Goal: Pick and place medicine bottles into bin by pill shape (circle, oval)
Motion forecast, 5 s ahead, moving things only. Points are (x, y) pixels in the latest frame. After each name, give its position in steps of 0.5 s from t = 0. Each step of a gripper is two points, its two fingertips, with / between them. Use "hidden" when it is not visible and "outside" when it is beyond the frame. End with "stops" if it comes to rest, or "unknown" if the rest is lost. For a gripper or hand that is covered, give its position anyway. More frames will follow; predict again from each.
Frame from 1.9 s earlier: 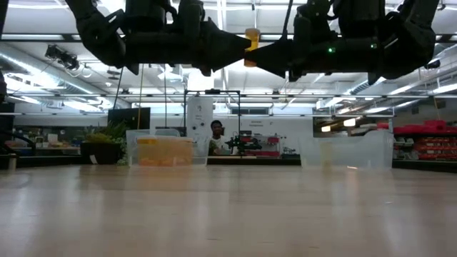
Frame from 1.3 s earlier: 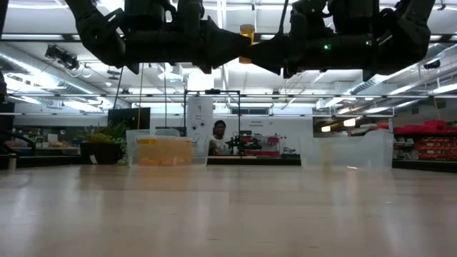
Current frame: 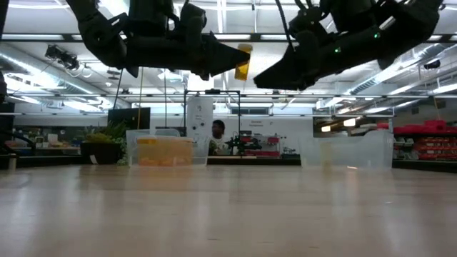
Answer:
amber pill bottle: (243, 62) (237, 87) (235, 94) (235, 95) (235, 95) (235, 95) (235, 95) (246, 103) (269, 110) (306, 118) (332, 130)
robot's left gripper: (249, 60)/(250, 56) (242, 92)/(243, 91) (242, 95)/(242, 94) (242, 93)/(243, 91) (242, 93)/(243, 92) (242, 93)/(243, 92) (242, 93)/(243, 92) (241, 96)/(242, 93) (238, 105)/(238, 103) (235, 110)/(236, 109) (233, 115)/(233, 114)
robot's right gripper: (255, 81)/(257, 85) (260, 73)/(262, 79) (241, 68)/(244, 75) (232, 79)/(237, 84) (233, 80)/(236, 84) (234, 81)/(236, 84) (234, 81)/(237, 84) (237, 90)/(240, 92) (263, 97)/(266, 99) (300, 107)/(304, 106) (325, 119)/(331, 118)

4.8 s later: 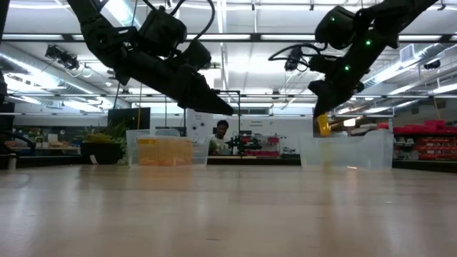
amber pill bottle: (323, 124) (345, 138) (357, 150) (360, 154) stops
robot's left gripper: (234, 113)/(234, 112) (233, 114)/(233, 113) (233, 114)/(233, 113) (233, 114)/(233, 113) (233, 115)/(233, 114) (232, 115)/(233, 114) (232, 115)/(233, 114) (234, 111)/(234, 112) (238, 102)/(238, 104) (239, 98)/(240, 100) (242, 91)/(242, 93)
robot's right gripper: (315, 115)/(320, 113) (339, 131)/(346, 130) (349, 141)/(357, 140) (350, 143)/(360, 142) (347, 142)/(358, 140) (332, 131)/(340, 130) (310, 111)/(310, 118) (346, 95)/(341, 108) (396, 80)/(388, 95) outside outside

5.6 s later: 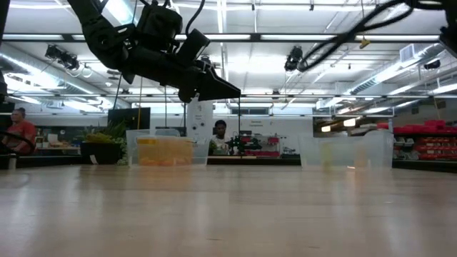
small pale bottle: hidden hidden hidden hidden hidden hidden (371, 126) (343, 121) (347, 136) (348, 148) (356, 158)
robot's left gripper: (241, 92)/(241, 95) (241, 92)/(241, 95) (241, 92)/(241, 94) (241, 92)/(241, 94) (242, 91)/(242, 93) (231, 117)/(232, 117) (225, 127)/(226, 126) stops
robot's right gripper: outside outside outside outside outside (456, 118)/(452, 117) (376, 119)/(375, 119) (346, 116)/(347, 116) (350, 131)/(351, 131) (346, 144)/(347, 144) (358, 154)/(359, 154)

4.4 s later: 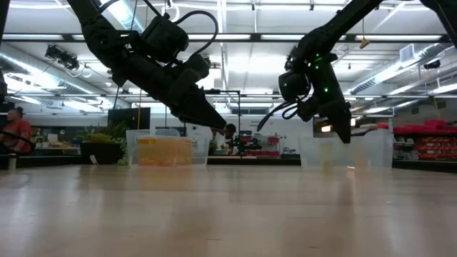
small pale bottle: (346, 146) (354, 156) (354, 161) stops
robot's left gripper: (225, 127)/(227, 125) (225, 127)/(227, 125) (225, 127)/(227, 125) (225, 127)/(227, 125) (225, 127)/(227, 125) (227, 105)/(229, 100) (204, 68)/(205, 62) (163, 56)/(163, 48) (138, 55)/(136, 47) (130, 74)/(129, 67) (127, 80)/(127, 73)
robot's right gripper: (348, 142)/(349, 142) (355, 152)/(356, 151) (356, 157)/(357, 156) (355, 155)/(357, 154) (335, 120)/(339, 120) (325, 91)/(329, 95) (322, 61)/(323, 69) (333, 36)/(330, 45) (346, 36)/(340, 46) (348, 52)/(342, 62) (350, 50)/(343, 62)

